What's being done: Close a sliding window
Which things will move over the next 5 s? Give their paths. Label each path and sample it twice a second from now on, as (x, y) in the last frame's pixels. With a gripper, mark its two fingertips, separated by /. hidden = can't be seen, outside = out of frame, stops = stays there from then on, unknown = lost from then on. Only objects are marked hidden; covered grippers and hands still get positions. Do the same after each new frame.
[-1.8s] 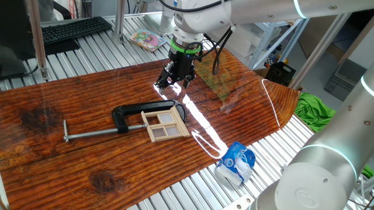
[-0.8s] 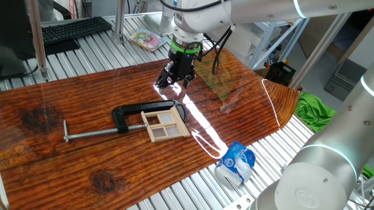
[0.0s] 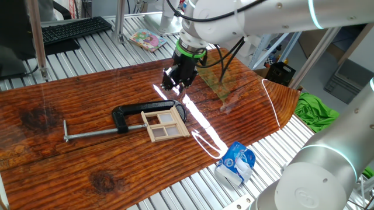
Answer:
gripper: (164, 95)/(181, 92) (168, 95)/(174, 94) (171, 96)/(171, 96) (170, 98)/(170, 98) (167, 101)/(167, 101) (164, 100)/(164, 100) (161, 99)/(161, 99) (161, 100)/(161, 100) (160, 104)/(160, 104) (162, 107)/(162, 107) (163, 109)/(163, 109)

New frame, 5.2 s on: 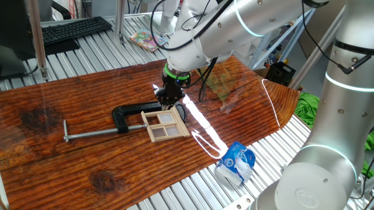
gripper: (163, 110)/(163, 110) (164, 114)/(164, 114) (165, 116)/(165, 116) stops

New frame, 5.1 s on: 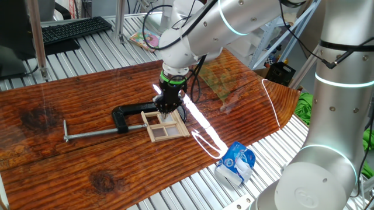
small wood-framed sliding window pane: (166, 118) (166, 118) (166, 118) (166, 118) (166, 118) (165, 118) (164, 118) (162, 118) (161, 119) (159, 119) (157, 119)
gripper: (163, 119)/(163, 119) (164, 119)/(164, 119) (163, 120)/(163, 120) (162, 120)/(162, 120) (161, 121)/(161, 121) (160, 122)/(160, 122) (159, 122)/(159, 122) (158, 123)/(158, 123) (156, 123)/(156, 123) (155, 124)/(155, 124) (152, 124)/(152, 124)

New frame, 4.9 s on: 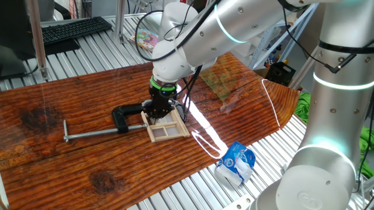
gripper: (152, 124)/(152, 124) (152, 124)/(152, 124) (154, 121)/(154, 121) (161, 120)/(161, 120) (164, 120)/(164, 120) stops

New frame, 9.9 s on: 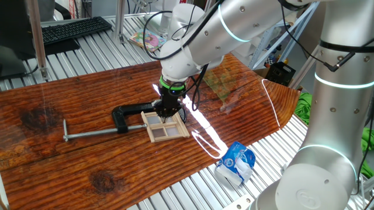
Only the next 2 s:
gripper: (162, 123)/(162, 123) (162, 123)/(162, 123) (163, 119)/(163, 119) (165, 114)/(165, 114) (166, 109)/(166, 109)

